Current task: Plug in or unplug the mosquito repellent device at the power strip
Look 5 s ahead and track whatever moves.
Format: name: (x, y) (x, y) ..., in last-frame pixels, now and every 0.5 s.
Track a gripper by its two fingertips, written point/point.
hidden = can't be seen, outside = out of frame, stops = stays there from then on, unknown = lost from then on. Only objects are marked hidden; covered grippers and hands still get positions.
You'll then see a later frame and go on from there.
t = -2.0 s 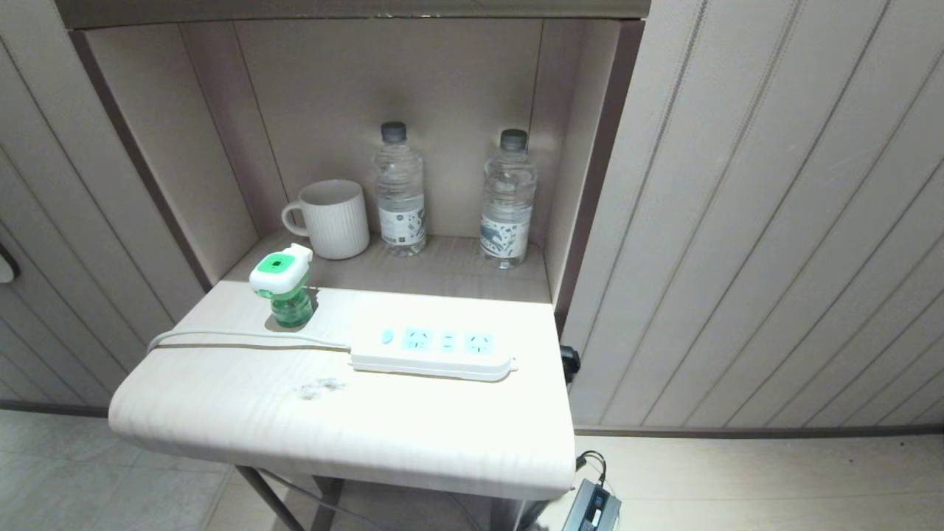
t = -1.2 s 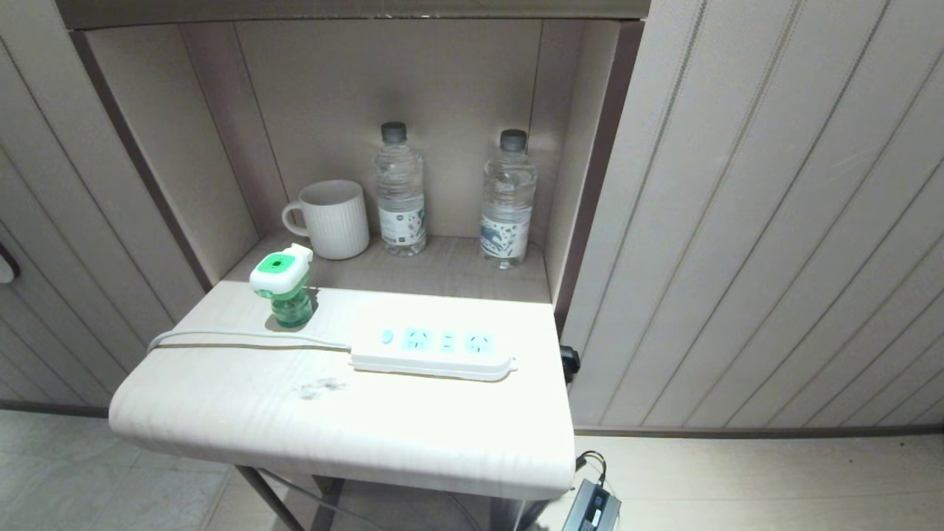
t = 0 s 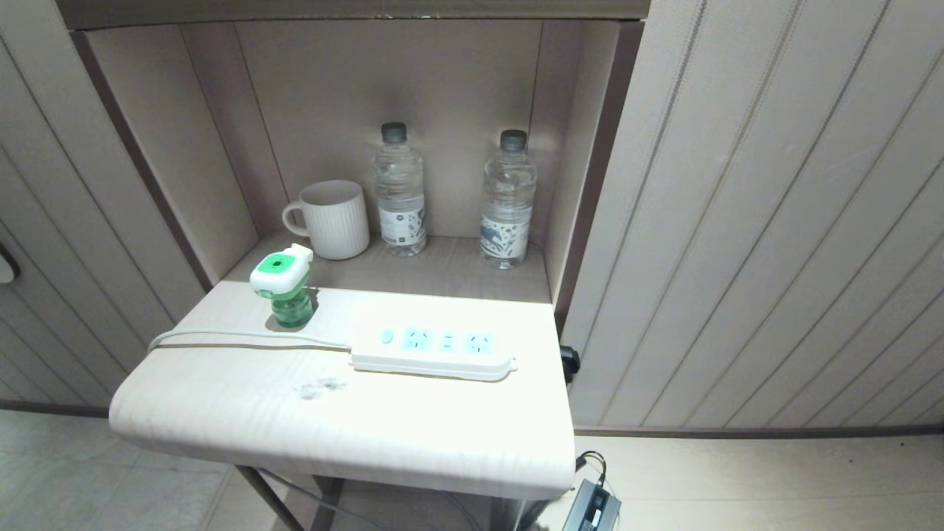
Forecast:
robot's left gripper: outside outside (136, 274)/(180, 282) (173, 231)/(254, 227) (225, 233)/(311, 228) (254, 235)/(338, 229) (256, 244)/(338, 236) (257, 250)/(337, 242) (259, 251)/(339, 244) (274, 249)/(321, 245) (274, 253)/(319, 249)

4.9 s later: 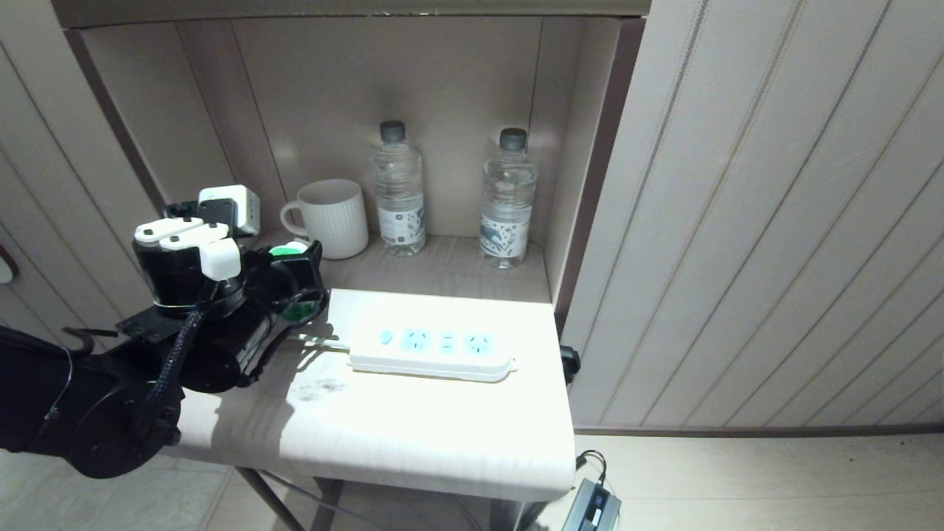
green and white mosquito repellent device: (295, 280) (252, 270) (62, 232) (8, 301) (21, 391) (63, 388) (95, 385) (126, 383) (130, 383) (135, 389) (160, 421)
white power strip: (432, 348) (432, 348) (432, 348) (432, 348) (432, 348) (432, 348) (432, 348) (432, 350) (434, 382) (435, 417) (436, 431)
robot's left gripper: (276, 251)/(320, 247) (243, 237)/(295, 236) (38, 166)/(119, 165) outside outside/(42, 371) (114, 339)/(181, 328) (141, 353)/(208, 340) (151, 352)/(217, 338) (156, 350)/(222, 337) (160, 357)/(226, 345) (161, 359)/(227, 347)

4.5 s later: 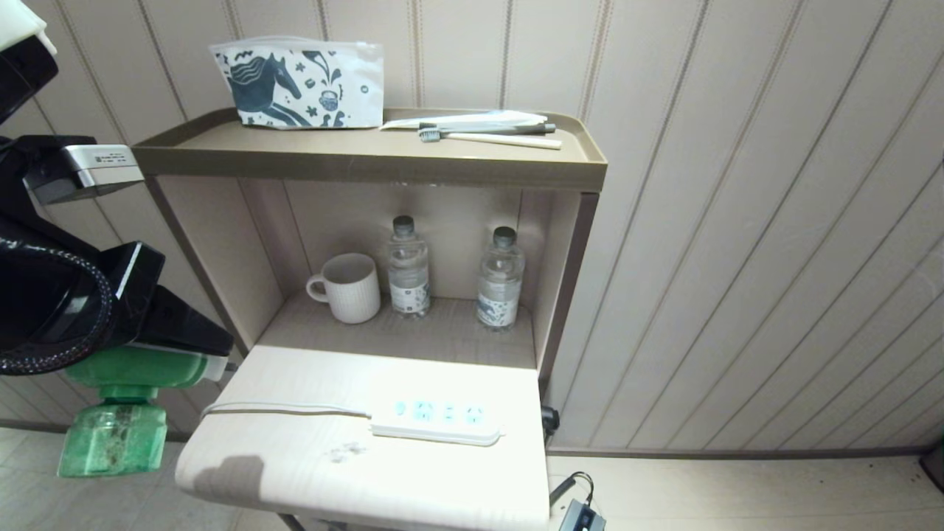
green and white mosquito repellent device: (136, 389) (162, 423) (189, 457) (342, 477) (403, 469) (410, 463) (410, 438) (414, 420) (424, 417) (428, 418) (426, 409)
white power strip: (435, 419) (437, 431) (438, 444) stops
robot's left gripper: (160, 357)/(226, 345) (161, 360)/(227, 348) (211, 416)/(275, 411) (347, 452)/(405, 455) (403, 451)/(455, 454) (416, 434)/(458, 458) (417, 405)/(444, 437) (429, 390)/(449, 426) (453, 389)/(466, 432) (451, 393)/(459, 437) (450, 388)/(451, 431)

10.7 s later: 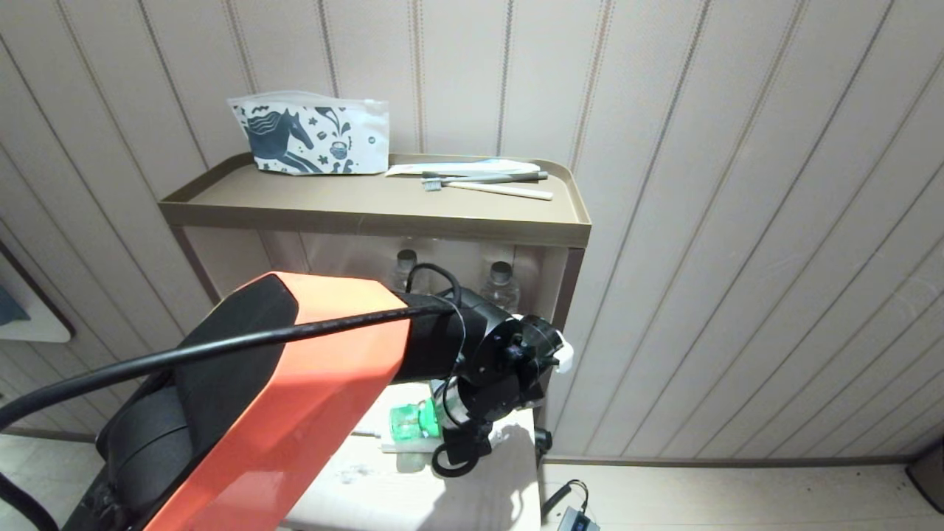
green and white mosquito repellent device: (432, 419) (398, 440) (347, 484) (378, 359) (283, 97) (348, 92) (393, 144) (390, 156) (386, 158) (388, 163) (391, 167)
robot's left gripper: (446, 396)/(455, 437) (415, 418)/(427, 463) (362, 450)/(382, 501) (396, 322)/(443, 351) (274, 17)/(345, 16) (343, 47)/(401, 39) (390, 114)/(440, 110) (381, 127)/(427, 125) (380, 128)/(425, 126) (384, 135)/(427, 135) (376, 138)/(438, 137)

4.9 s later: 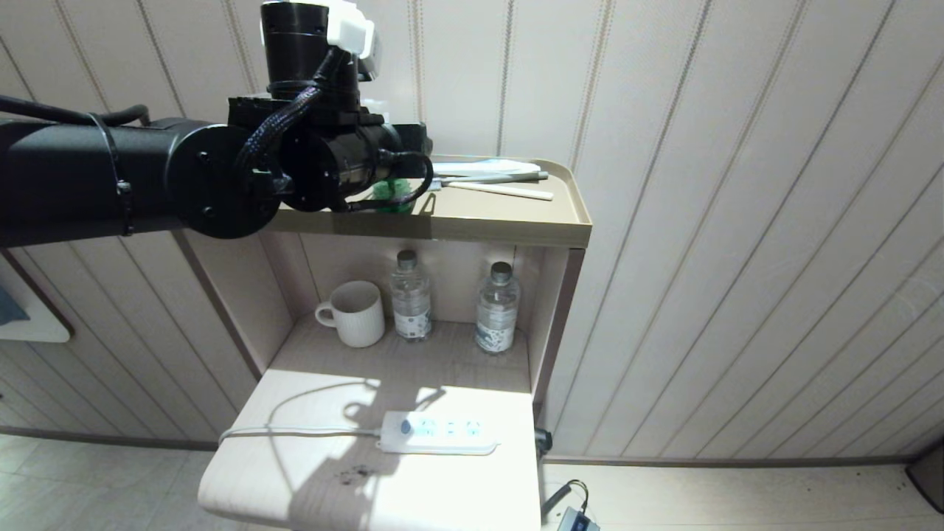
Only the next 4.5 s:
green and white mosquito repellent device: (391, 167) (391, 169) (391, 170) (391, 170) (391, 170) (391, 170) (390, 168) (382, 155) (301, 90) (218, 72)
robot's left gripper: (379, 139)/(435, 138) (371, 137)/(443, 134) (371, 130)/(450, 132) (368, 135)/(449, 145) (364, 134)/(444, 144) (367, 140)/(447, 150) (388, 146)/(431, 153) (378, 132)/(422, 138) (300, 58)/(355, 56) (157, 53)/(227, 57)

